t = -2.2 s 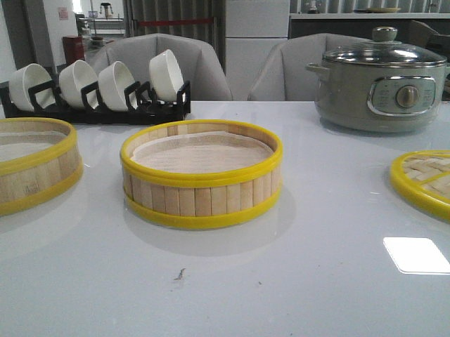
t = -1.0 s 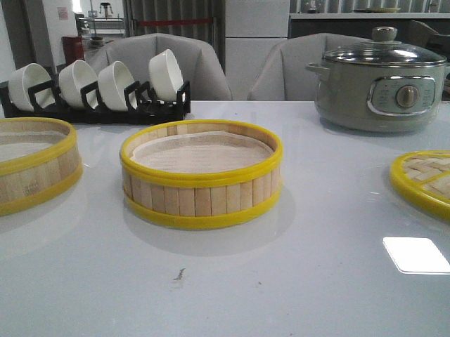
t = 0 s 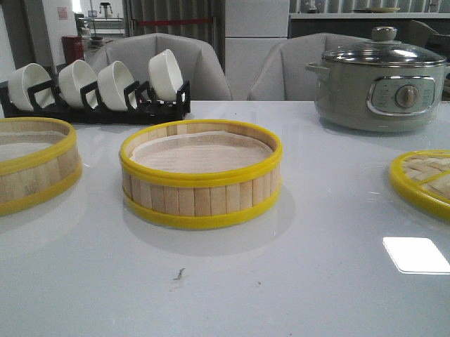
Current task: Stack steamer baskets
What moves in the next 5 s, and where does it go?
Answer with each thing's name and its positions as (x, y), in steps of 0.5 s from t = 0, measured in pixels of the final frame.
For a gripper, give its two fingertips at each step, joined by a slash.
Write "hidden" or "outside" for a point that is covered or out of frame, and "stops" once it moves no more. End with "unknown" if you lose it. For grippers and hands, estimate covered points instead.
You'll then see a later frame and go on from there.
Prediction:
bamboo steamer basket with yellow rims: (3, 166) (3, 166) (3, 166) (75, 134) (147, 101) (219, 119) (215, 131) (181, 126) (187, 129) (194, 131) (196, 132)
robot's left gripper: outside/(19, 28) (46, 119)/(77, 118) (75, 165)/(103, 166) (86, 161)/(94, 161) (181, 59)/(189, 58) (281, 108)/(291, 108) (278, 126)/(288, 128) (245, 120)/(254, 122) (256, 131)/(265, 132) (265, 141)/(274, 141) (265, 139)/(275, 140)

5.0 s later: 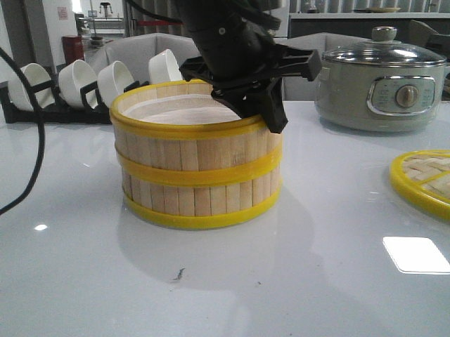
robot's left gripper: (265, 139)/(276, 140) (260, 129)/(281, 130) (260, 18)/(272, 16) outside outside outside outside stops

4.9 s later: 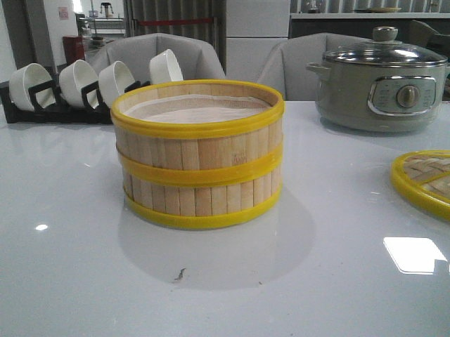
woven steamer lid with yellow rim: (449, 185) (449, 185) (449, 185) (449, 185) (449, 185) (449, 185) (449, 185) (410, 115) (294, 51) (221, 76) (205, 91)
robot's right gripper: outside outside outside outside outside outside outside (430, 116)/outside (304, 35)/(320, 36) (231, 76)/(246, 76) (222, 88)/(237, 89)

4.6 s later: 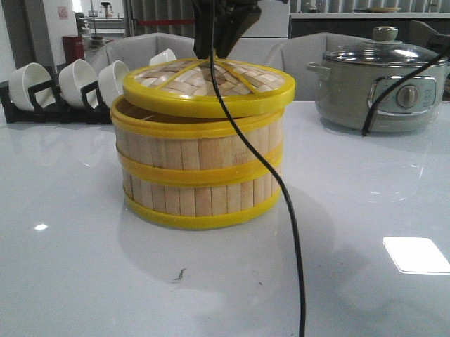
woven steamer lid with yellow rim: (209, 87) (204, 92) (200, 96) (196, 100) stops
robot's right gripper: (230, 85)/(245, 85) (219, 89)/(234, 89) (215, 93)/(230, 93) (215, 95)/(230, 95) (213, 78)/(236, 78) outside outside outside outside stops

